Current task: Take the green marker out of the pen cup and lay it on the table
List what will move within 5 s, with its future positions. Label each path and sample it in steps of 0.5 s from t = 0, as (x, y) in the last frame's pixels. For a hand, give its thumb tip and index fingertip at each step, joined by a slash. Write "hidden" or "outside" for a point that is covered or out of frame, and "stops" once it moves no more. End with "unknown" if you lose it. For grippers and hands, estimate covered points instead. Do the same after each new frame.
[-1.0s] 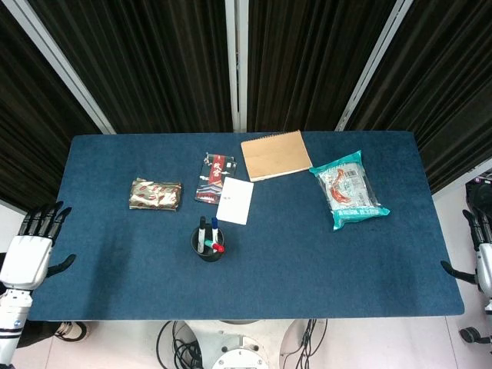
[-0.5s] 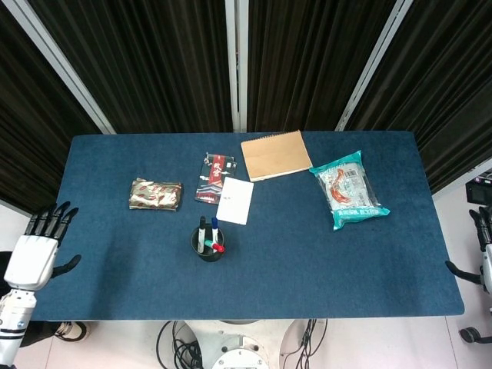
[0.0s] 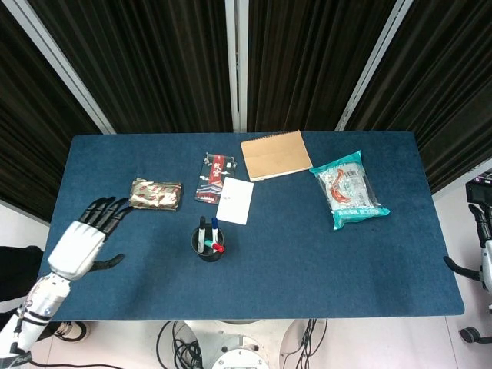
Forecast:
green marker with red cap: (214, 245) (214, 245) (214, 245) (214, 245) (214, 245) (214, 245) (214, 245) (214, 245) (214, 246) (216, 247) (205, 237)
left robot hand: (123, 256)/(132, 208) (169, 251)/(190, 210) (199, 255)/(224, 223) (216, 256)/(235, 233) (217, 254)/(231, 238) (218, 253)/(226, 242) (216, 253)/(223, 244) (216, 253)/(222, 245) (217, 253)/(223, 246) (218, 256)/(224, 248) (203, 247)/(207, 236)
right robot hand: (444, 258)/(470, 205) (446, 257)/(471, 205) (448, 256)/(474, 205) (450, 255)/(477, 205) (452, 252)/(482, 204) (453, 251)/(485, 204) stops

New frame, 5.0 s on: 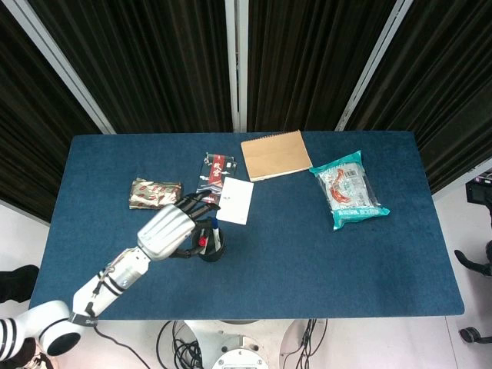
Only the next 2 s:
green marker with red cap: (204, 237) (161, 211) (158, 215) (165, 230) (177, 244)
left robot hand: (202, 247)/(206, 235) (160, 215)/(161, 207) (156, 216)/(158, 204) (148, 226)/(153, 195) (139, 231)/(142, 181)

